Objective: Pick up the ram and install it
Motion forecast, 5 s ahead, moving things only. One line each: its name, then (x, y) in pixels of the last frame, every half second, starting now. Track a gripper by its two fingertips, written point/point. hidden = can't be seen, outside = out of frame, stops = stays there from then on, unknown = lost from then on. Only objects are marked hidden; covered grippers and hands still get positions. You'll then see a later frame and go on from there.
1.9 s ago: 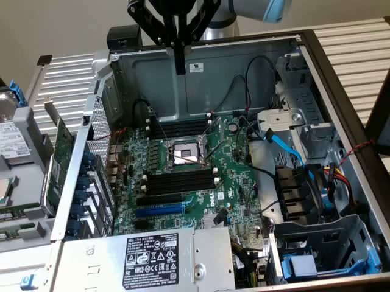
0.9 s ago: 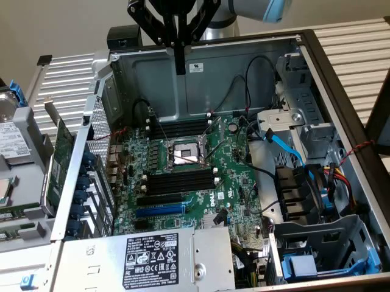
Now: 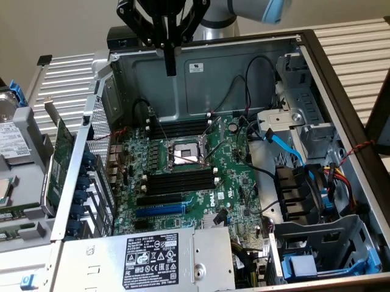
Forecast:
black two-finger gripper: (169, 75)/(174, 75) (159, 77)/(164, 77) (148, 78)/(153, 78) (136, 80)/(141, 79) (125, 82)/(130, 81) (112, 83)/(117, 83) (100, 85)/(105, 84) (87, 87)/(92, 86) (73, 89)/(78, 89) (58, 92)/(63, 91) (43, 94)/(48, 93)

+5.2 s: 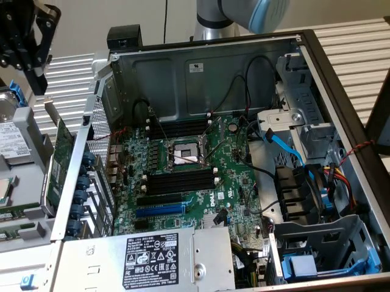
black two-finger gripper: (37, 94)/(42, 94) (24, 96)/(29, 96) (12, 98)/(17, 98) (2, 100)/(7, 99) outside outside outside outside outside outside outside

